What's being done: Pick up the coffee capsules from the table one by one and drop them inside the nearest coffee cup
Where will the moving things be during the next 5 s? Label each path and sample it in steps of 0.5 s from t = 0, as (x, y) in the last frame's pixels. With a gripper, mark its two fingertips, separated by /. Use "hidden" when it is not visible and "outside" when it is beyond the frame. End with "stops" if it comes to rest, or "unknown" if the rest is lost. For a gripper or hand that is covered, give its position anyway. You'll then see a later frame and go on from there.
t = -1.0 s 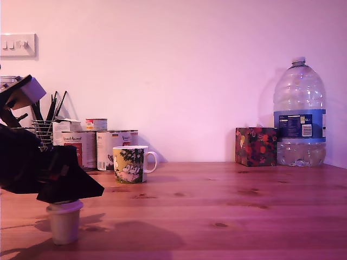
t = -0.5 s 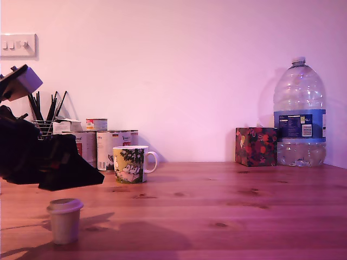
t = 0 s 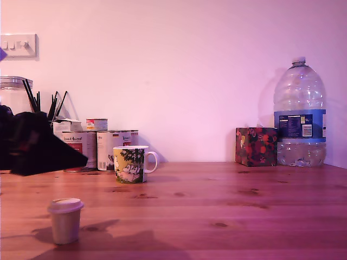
white coffee capsule: (65, 221) (65, 221) (65, 221) (65, 221) (65, 221) (65, 221) (65, 221) (65, 217) (70, 200) (78, 166) (83, 133)
gripper: (65, 166)/(86, 166) (50, 178)/(72, 177) (32, 192)/(55, 192) (31, 198)/(56, 198) (28, 225)/(56, 231) (51, 225)/(80, 229) (57, 223)/(83, 225) (64, 221)/(78, 222) (75, 197)/(87, 198) (82, 160)/(94, 159) (77, 133)/(89, 131)

